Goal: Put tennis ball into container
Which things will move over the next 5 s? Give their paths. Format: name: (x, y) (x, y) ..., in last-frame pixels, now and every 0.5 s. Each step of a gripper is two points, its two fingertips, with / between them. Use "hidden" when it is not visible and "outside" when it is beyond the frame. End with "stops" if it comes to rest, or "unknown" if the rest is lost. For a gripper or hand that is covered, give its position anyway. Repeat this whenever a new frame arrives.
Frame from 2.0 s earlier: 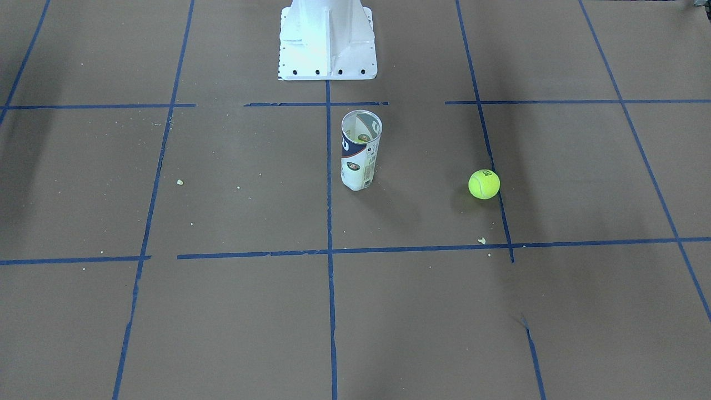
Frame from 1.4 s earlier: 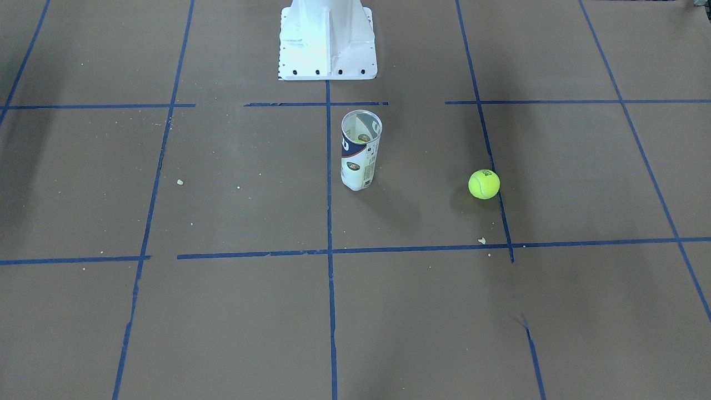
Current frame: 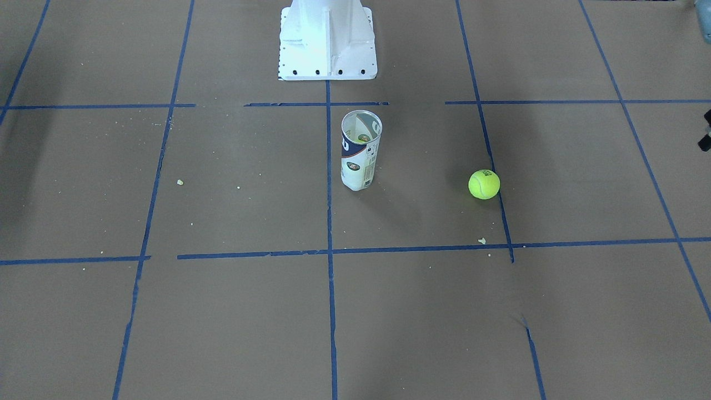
yellow tennis ball: (484, 184) (484, 184) (484, 184) (484, 184) (484, 184) (484, 184) (484, 185) (483, 185) (483, 165) (483, 144) (454, 130)
robot's left gripper: outside/(700, 150) (632, 152)/(590, 146) (544, 173)/(505, 174) (516, 183)/(479, 187) (509, 184)/(473, 188) (505, 185)/(470, 189) (501, 186)/(466, 189) (492, 188)/(468, 190) (490, 174)/(464, 175) (493, 142)/(463, 145) (444, 122)/(413, 127)

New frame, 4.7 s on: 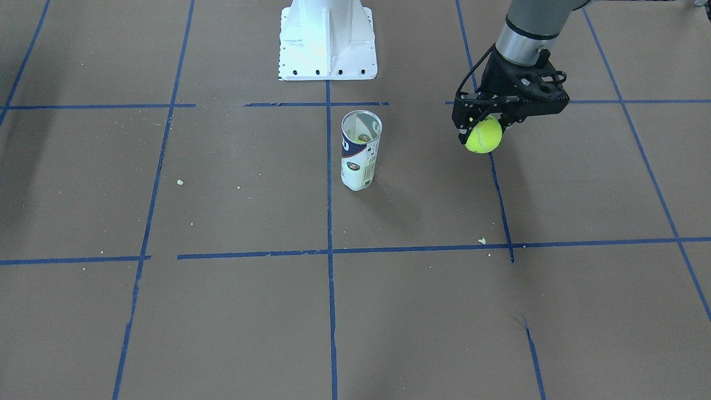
yellow tennis ball: (483, 134) (426, 125) (372, 117) (367, 127) (362, 137) stops
robot's left gripper: (475, 128)/(444, 132) (410, 124)/(380, 131) (384, 121)/(354, 129) (381, 120)/(350, 128) (390, 116)/(346, 127) (457, 141)/(410, 143) (635, 188)/(582, 181) outside outside stops

